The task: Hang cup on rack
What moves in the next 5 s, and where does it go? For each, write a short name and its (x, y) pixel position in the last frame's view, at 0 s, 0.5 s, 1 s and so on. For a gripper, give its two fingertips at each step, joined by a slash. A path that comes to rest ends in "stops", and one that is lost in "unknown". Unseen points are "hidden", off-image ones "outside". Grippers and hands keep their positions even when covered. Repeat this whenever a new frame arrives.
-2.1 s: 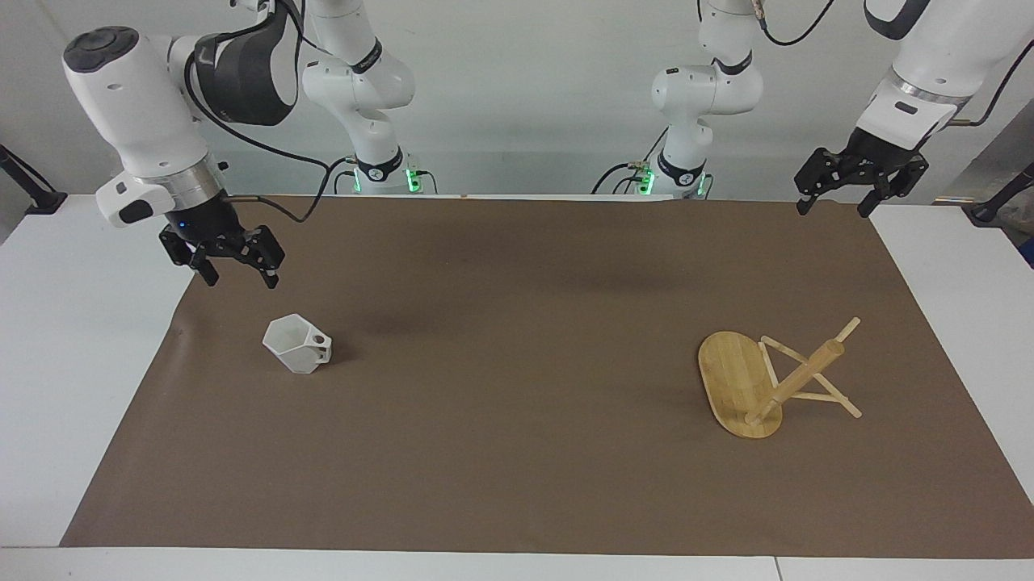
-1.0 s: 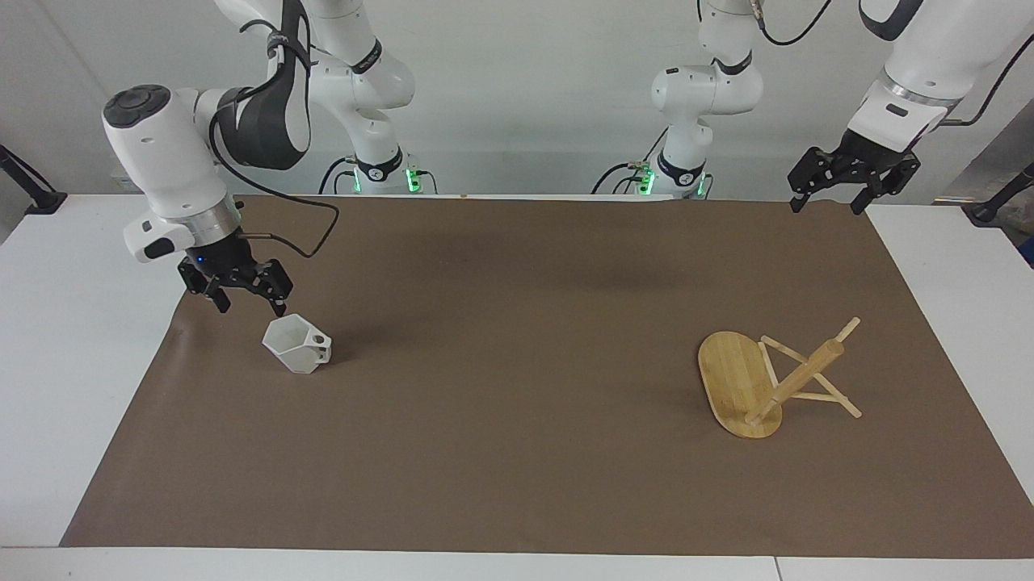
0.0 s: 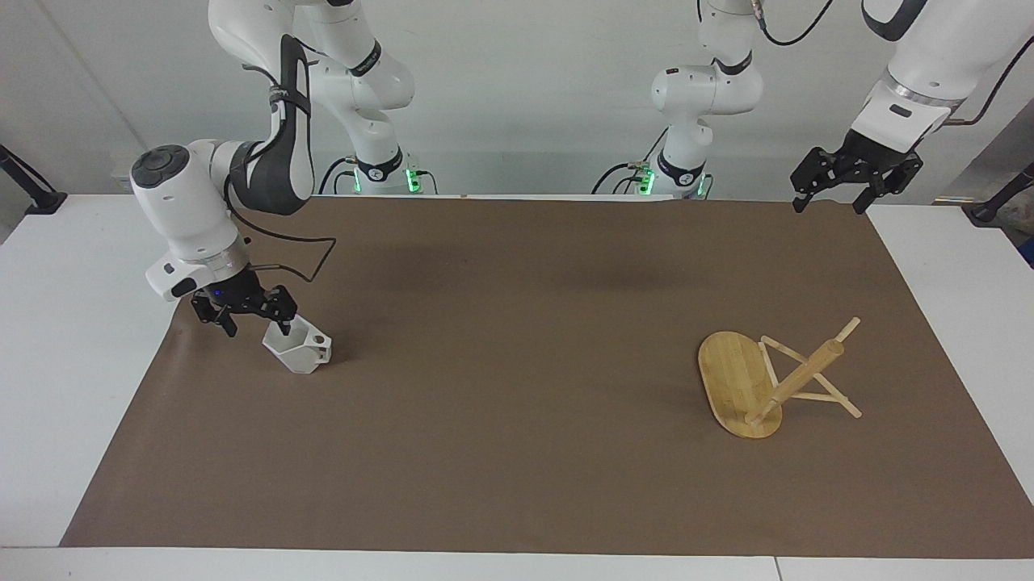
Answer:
white hexagonal cup: (297, 344) (297, 344) (298, 344) (301, 344) (314, 345) (342, 346) (411, 337) (474, 319) (530, 295) (584, 261) (605, 245)
robot's left gripper: (800, 210)/(857, 210) (801, 210)/(857, 210) (801, 210)/(857, 210) (801, 210)/(857, 210) (797, 210)/(854, 211) (785, 218)/(843, 221) (727, 218)/(780, 224) (689, 231)/(726, 228) (682, 268)/(694, 243) (643, 286)/(643, 248) (637, 292)/(629, 248)
robot's right gripper: (235, 333)/(285, 332) (245, 333)/(292, 332) (257, 335)/(288, 334) (271, 337)/(280, 337) (278, 341)/(280, 341) (307, 342)/(308, 342) (390, 335)/(391, 335) (461, 314)/(462, 313) (502, 298)/(503, 298) (554, 270)/(555, 269) (573, 255)/(574, 254)

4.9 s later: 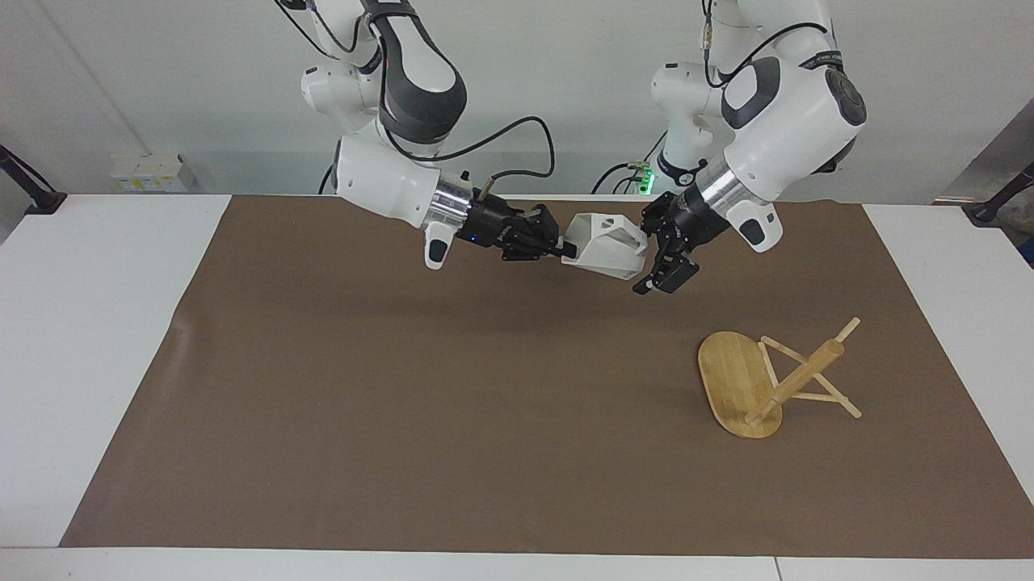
white hexagonal cup: (604, 245) (607, 244) (608, 243) (611, 236) (620, 245) (635, 273) (653, 292) (701, 333) (719, 347) (741, 357) (755, 363)
robot's left gripper: (638, 293)/(631, 249) (628, 287)/(618, 243) (628, 280)/(620, 248) (630, 278)/(621, 246) (641, 284)/(627, 252) (660, 304)/(638, 273) (697, 325)/(666, 299) (718, 344)/(684, 323) (737, 356)/(703, 339) (746, 359)/(713, 347) (755, 363)/(723, 353)
robot's right gripper: (572, 256)/(573, 255) (575, 254)/(576, 253) (576, 251)/(577, 250) (575, 252)/(579, 249) (560, 265)/(582, 246) (537, 290)/(567, 268) (487, 321)/(527, 300) (412, 336)/(458, 322) (310, 339)/(361, 334) (267, 335)/(318, 335) (251, 325)/(304, 326)

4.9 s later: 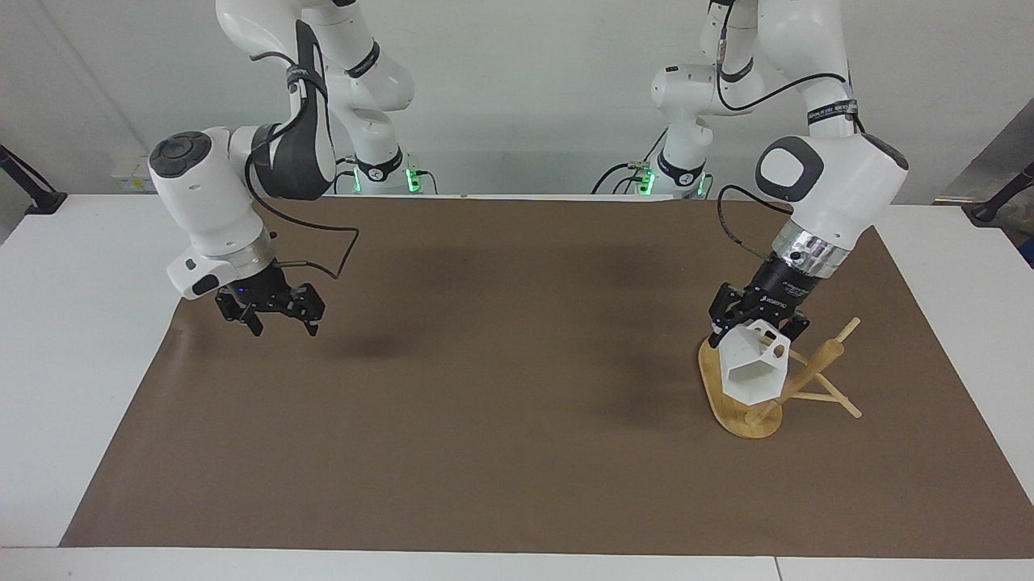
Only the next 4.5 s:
white hexagonal cup: (753, 361) (761, 366) (768, 370) (771, 378) stops
robot's left gripper: (751, 362)/(719, 352) (754, 362)/(723, 353) (767, 355)/(721, 340) (778, 330)/(728, 309) (765, 317)/(726, 282) (750, 316)/(737, 275) (750, 292)/(764, 260) (761, 268)/(801, 256) (790, 242)/(845, 241) (791, 226)/(850, 231)
robot's right gripper: (253, 327)/(305, 328) (251, 325)/(304, 325) (252, 325)/(305, 325) (252, 325)/(305, 325) (256, 316)/(308, 317) (239, 296)/(294, 297) stops

